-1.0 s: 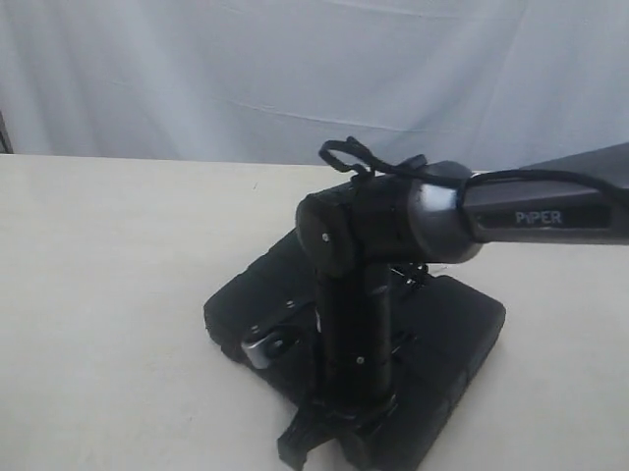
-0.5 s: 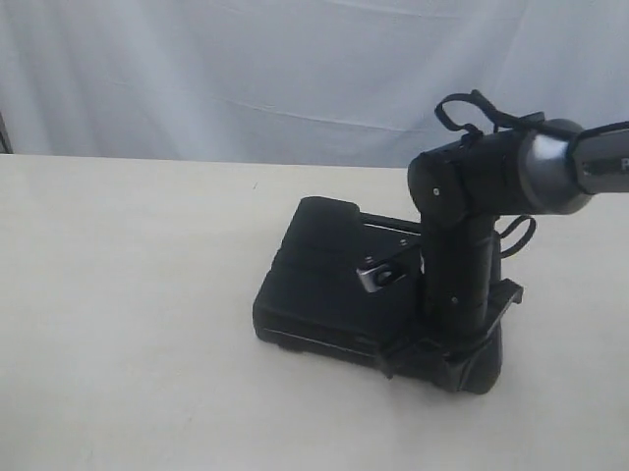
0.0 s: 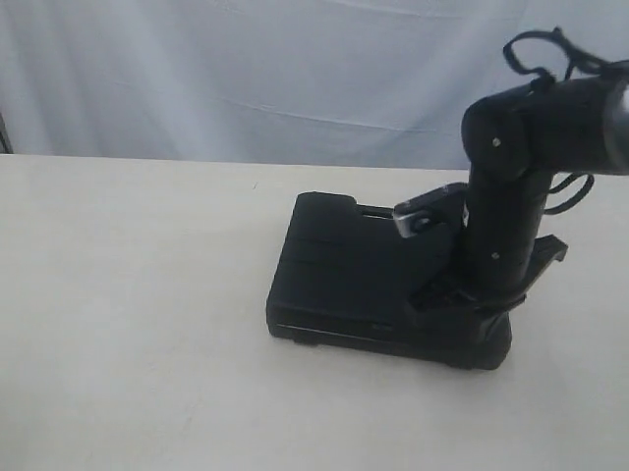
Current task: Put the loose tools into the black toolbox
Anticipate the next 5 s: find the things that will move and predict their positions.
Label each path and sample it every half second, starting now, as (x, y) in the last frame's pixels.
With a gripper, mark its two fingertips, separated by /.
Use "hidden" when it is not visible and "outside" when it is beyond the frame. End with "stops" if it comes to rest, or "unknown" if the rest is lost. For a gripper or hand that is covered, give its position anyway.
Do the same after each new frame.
robot's right gripper: (476, 332)/(477, 332) (530, 234)/(530, 234) outside (569, 278)/(569, 278) (576, 256)/(576, 255) outside outside outside outside stops

